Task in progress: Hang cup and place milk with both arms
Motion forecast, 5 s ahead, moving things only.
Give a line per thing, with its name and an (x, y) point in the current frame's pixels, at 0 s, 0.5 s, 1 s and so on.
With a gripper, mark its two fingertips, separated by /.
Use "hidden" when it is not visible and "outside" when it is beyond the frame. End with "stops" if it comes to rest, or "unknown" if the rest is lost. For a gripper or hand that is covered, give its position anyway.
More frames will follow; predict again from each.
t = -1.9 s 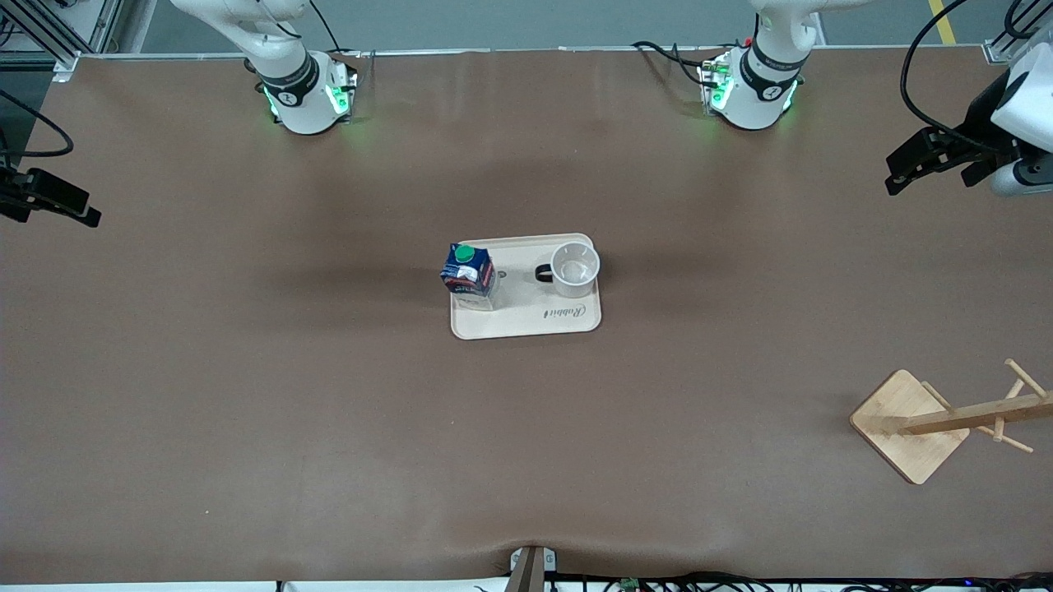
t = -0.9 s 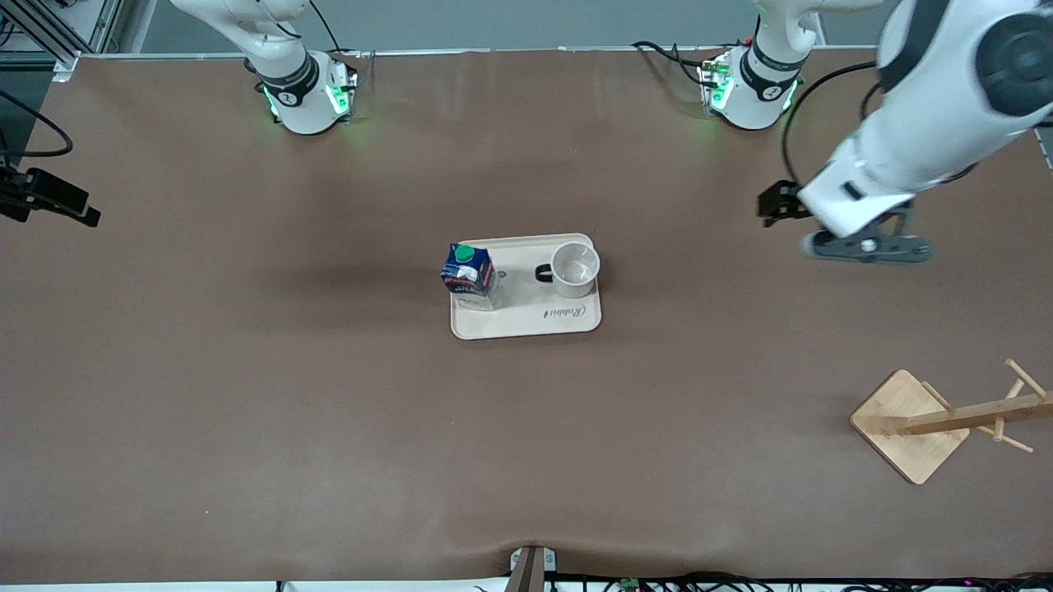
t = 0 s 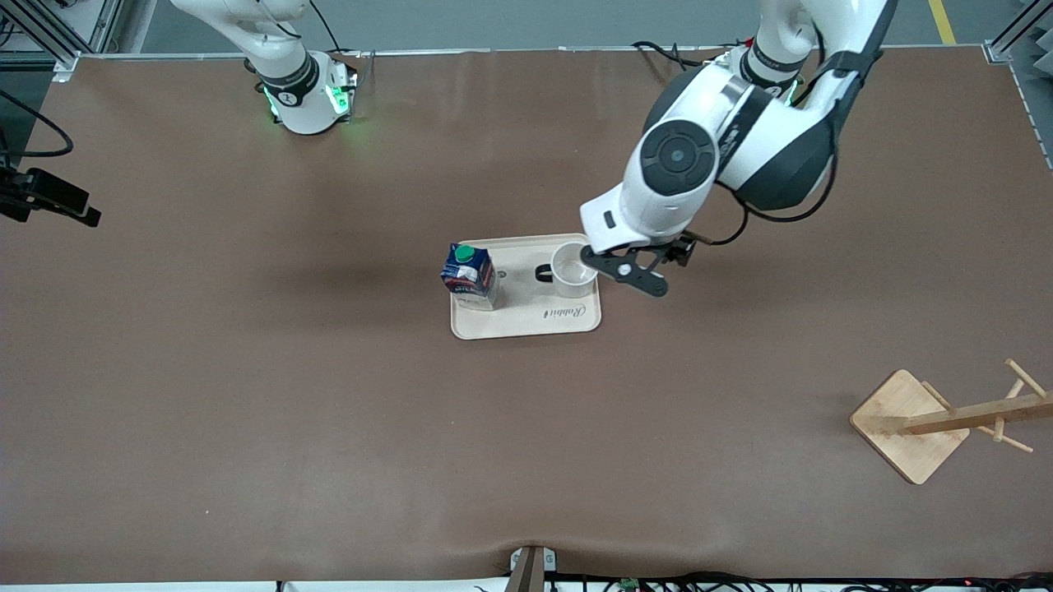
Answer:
white smiley mug: (571, 270) (571, 270) (571, 270) (571, 270) (571, 270) hidden hidden (767, 307) (829, 313) (914, 312) (970, 309)
robot's left gripper: (613, 236)/(663, 259) (599, 254)/(633, 290) (583, 271)/(602, 314) (574, 275)/(588, 315) (567, 278)/(575, 304) (579, 299)/(580, 301) (613, 292)/(614, 294) (742, 317)/(744, 319) (854, 328)/(857, 330) (947, 326)/(950, 328) (1011, 320)/(1014, 321)
robot's right gripper: (30, 215)/(95, 220) (30, 216)/(96, 220) (30, 216)/(96, 220) (34, 219)/(99, 223) (49, 227)/(113, 227) (132, 228)/(191, 221) (226, 242)/(275, 244) (377, 236)/(425, 249) (422, 256)/(468, 268) (435, 259)/(480, 269) (452, 258)/(489, 266)

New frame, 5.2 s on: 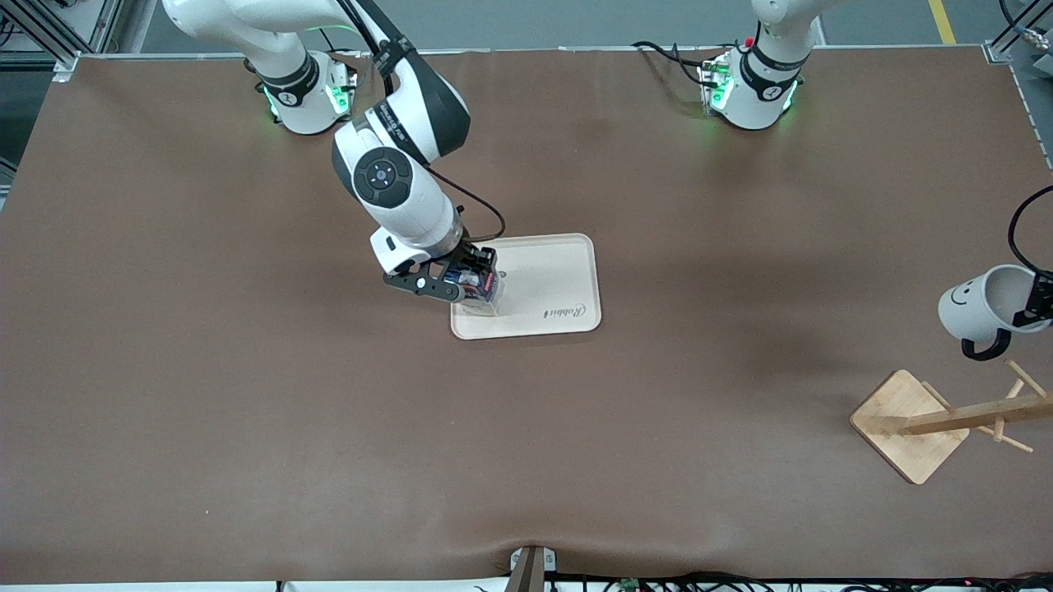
white smiley mug: (986, 307) (1002, 330) (1000, 350) (991, 370) (988, 379) (990, 374) (990, 373) (990, 374) (989, 376) (988, 377) (984, 386)
blue and white milk carton: (474, 281) (399, 275) (283, 290) (223, 300) (218, 296) stops
robot's left gripper: (1024, 322)/(1027, 323) (1042, 345)/(1046, 346) (1051, 351)/outside (1026, 353)/outside (1010, 302)/outside (989, 258)/outside (951, 265)/(1021, 252) (932, 261)/(1006, 251) (924, 211)/(1005, 201) (955, 178)/(1032, 167) (927, 171)/(1004, 165)
robot's right gripper: (453, 262)/(484, 269) (388, 248)/(418, 256) (244, 276)/(274, 284) (182, 280)/(210, 286) (184, 280)/(210, 285) (177, 273)/(220, 281) (162, 274)/(208, 280) (118, 284)/(170, 287) (73, 263)/(133, 262) (9, 206)/(78, 206) outside/(45, 201)

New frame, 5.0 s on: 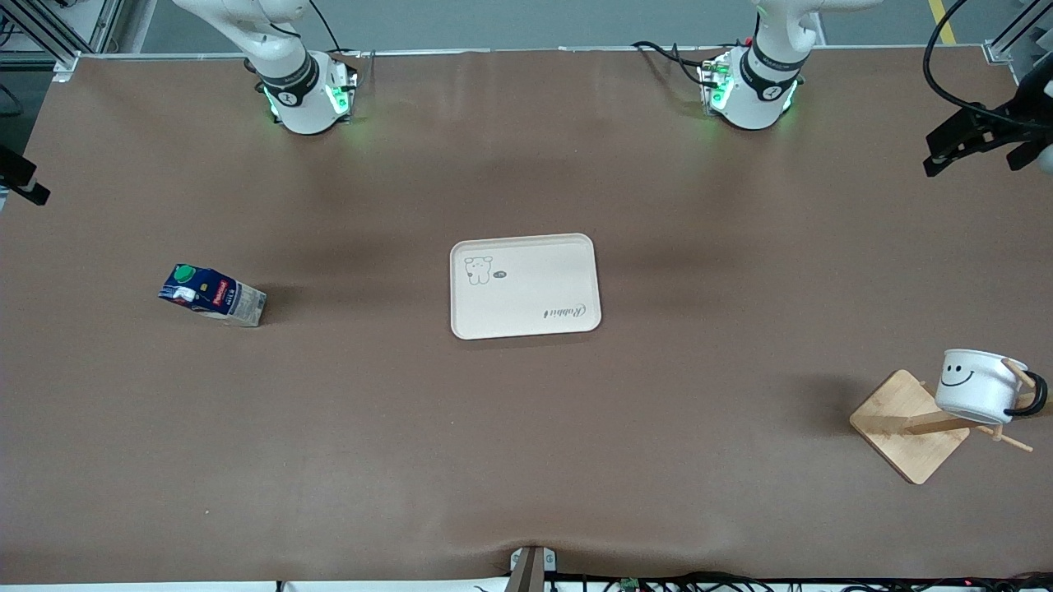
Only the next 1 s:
robot's left gripper: (929, 171)/(1006, 164) (903, 173)/(980, 169) (905, 184)/(982, 180)

